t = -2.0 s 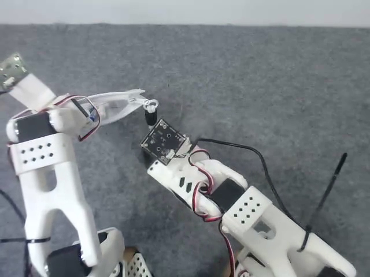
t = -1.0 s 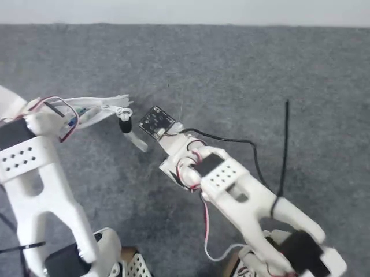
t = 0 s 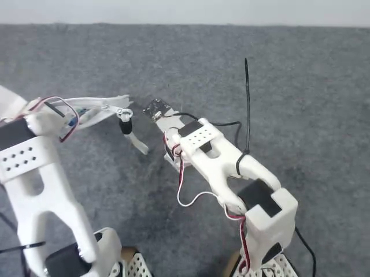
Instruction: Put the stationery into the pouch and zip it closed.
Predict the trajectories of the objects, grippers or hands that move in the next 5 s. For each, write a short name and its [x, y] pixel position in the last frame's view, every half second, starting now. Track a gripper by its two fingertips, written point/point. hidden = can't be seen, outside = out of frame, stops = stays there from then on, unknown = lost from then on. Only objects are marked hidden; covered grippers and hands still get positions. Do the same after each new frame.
translucent zipper pouch: [88, 113] [88, 113] [94, 112] [114, 112] [123, 111] stops
cream pen: hidden [194, 168] [201, 175] [190, 163] [182, 142] [156, 116] [150, 97] [135, 101] [129, 111] stops
left gripper: [69, 120]/[67, 117] [69, 120]/[67, 117] [75, 119]/[73, 117] [99, 119]/[96, 117] [108, 119]/[106, 117] stops
right gripper: [179, 157]/[189, 149] [182, 153]/[186, 149] [183, 148]/[188, 145] [175, 130]/[183, 128] [173, 111]/[183, 110] [153, 91]/[164, 88] [154, 80]/[168, 74] [134, 85]/[145, 81] [128, 111]/[146, 94] [126, 124]/[135, 116] [135, 121]/[141, 117]

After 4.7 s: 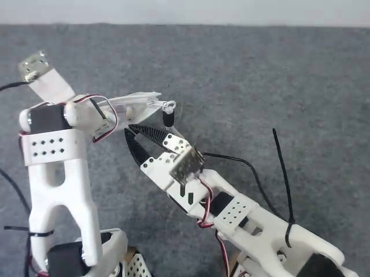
translucent zipper pouch: [123, 111] [122, 110] [122, 110] [122, 110] [122, 110] [120, 111] [121, 116] [137, 113] [166, 119] [193, 134] [208, 129]
cream pen: [128, 113] [127, 112] [127, 111] [127, 111] [126, 112] [124, 113] [120, 122] hidden hidden [184, 144] [189, 135]
pastel pink and blue pen: hidden hidden hidden hidden hidden hidden hidden hidden hidden [197, 130] [201, 123]
left gripper: [108, 119]/[106, 117] [108, 119]/[106, 117] [108, 120]/[106, 117] [109, 120]/[106, 117] [108, 120]/[105, 117] [105, 120]/[102, 117] [104, 120]/[101, 118] [141, 122]/[141, 119] [178, 130]/[179, 128] [161, 122]/[179, 137] [144, 133]/[173, 166]
right gripper: [125, 128]/[129, 125] [142, 117]/[149, 111] [156, 115]/[171, 106] [159, 120]/[184, 108] [158, 116]/[178, 105] [160, 115]/[172, 107] [155, 141]/[164, 133] [152, 184]/[158, 174] [153, 194]/[160, 183] [170, 175]/[178, 164] [195, 147]/[205, 139]

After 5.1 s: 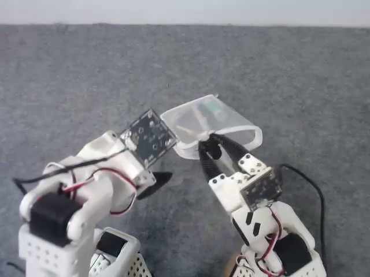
translucent zipper pouch: [210, 127] [210, 126] [212, 126] [211, 126] [210, 123] [209, 120] [208, 117] [208, 117] [208, 117] [208, 117] [208, 124]
cream pen: [191, 132] [192, 132] [193, 132] [192, 132] [193, 130] [194, 127] [195, 125] [195, 125] [195, 125] [195, 125] [194, 128]
left gripper: [142, 136]/[172, 173] [166, 146]/[193, 182] [189, 143]/[212, 174] [193, 142]/[208, 166] [194, 140]/[205, 157] [194, 138]/[202, 149] [195, 136]/[199, 143] [194, 137]/[198, 143] [194, 137]/[198, 144] [194, 137]/[198, 144] [188, 136]/[203, 151]
right gripper: [200, 141]/[211, 134] [203, 138]/[216, 132] [203, 138]/[216, 132] [200, 141]/[212, 134] [213, 131]/[225, 125] [225, 121]/[237, 117] [242, 111]/[252, 107] [273, 96]/[280, 95] [301, 85]/[305, 86] [307, 83]/[311, 84] [294, 86]/[298, 87]

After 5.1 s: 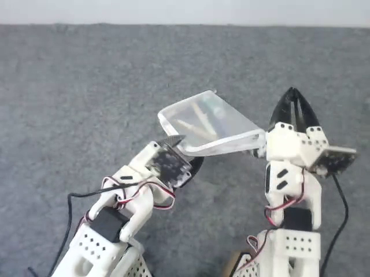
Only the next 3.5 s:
translucent zipper pouch: [208, 125] [201, 123] [179, 154] stops
cream pen: [194, 129] [184, 126] [169, 151] stops
green and white glue stick: [214, 106] [210, 109] [204, 123] stops
pastel pink and blue pen: [204, 119] [197, 119] [185, 140] stops
left gripper: [186, 136]/[204, 153] [149, 134]/[186, 148] [75, 137]/[119, 132] [61, 153]/[103, 133] [99, 159]/[141, 151] [102, 167]/[143, 162] [104, 172]/[145, 169] [104, 172]/[145, 169]
right gripper: [291, 87]/[295, 88] [292, 104]/[296, 104] [286, 113]/[290, 113] [275, 140]/[278, 140] [262, 171]/[266, 170] [260, 187]/[263, 186] [258, 196]/[262, 195] [258, 196]/[262, 195]

